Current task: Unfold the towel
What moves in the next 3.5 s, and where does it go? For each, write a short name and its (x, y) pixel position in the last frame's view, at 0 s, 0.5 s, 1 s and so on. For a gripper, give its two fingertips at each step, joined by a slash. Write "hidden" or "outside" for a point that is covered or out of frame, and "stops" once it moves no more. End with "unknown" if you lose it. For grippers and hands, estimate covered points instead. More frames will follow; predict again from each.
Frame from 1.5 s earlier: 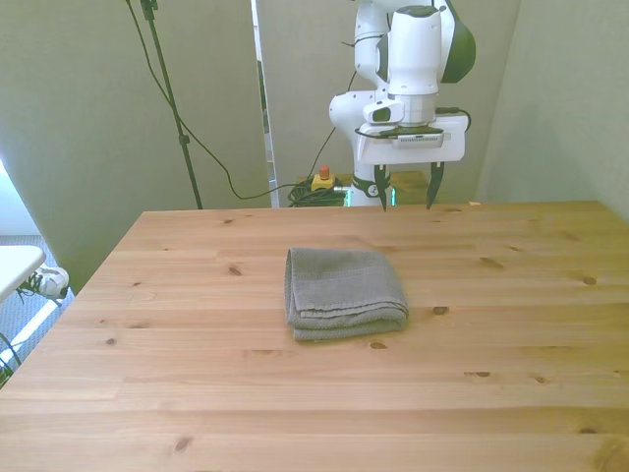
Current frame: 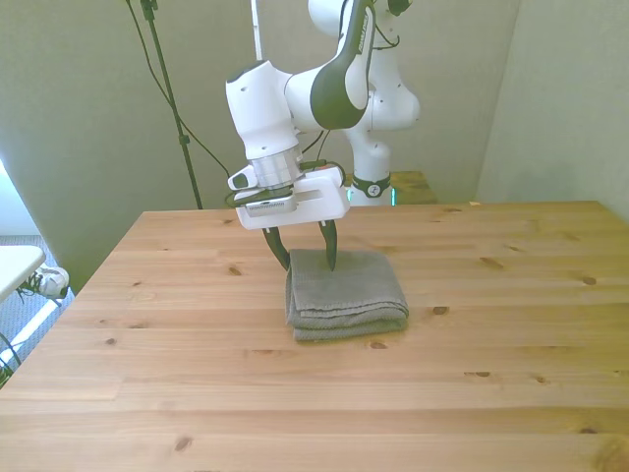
gray towel: (345, 293) (345, 293) (346, 292) (348, 290) (361, 290) (390, 288) (397, 290) (399, 290)
gripper: (292, 267)/(331, 265) (294, 270)/(332, 266) (299, 270)/(328, 267) (330, 252)/(341, 250) (409, 231)/(410, 231) (440, 239)/(440, 239) (463, 245)/(468, 236) (474, 243)/(491, 226)

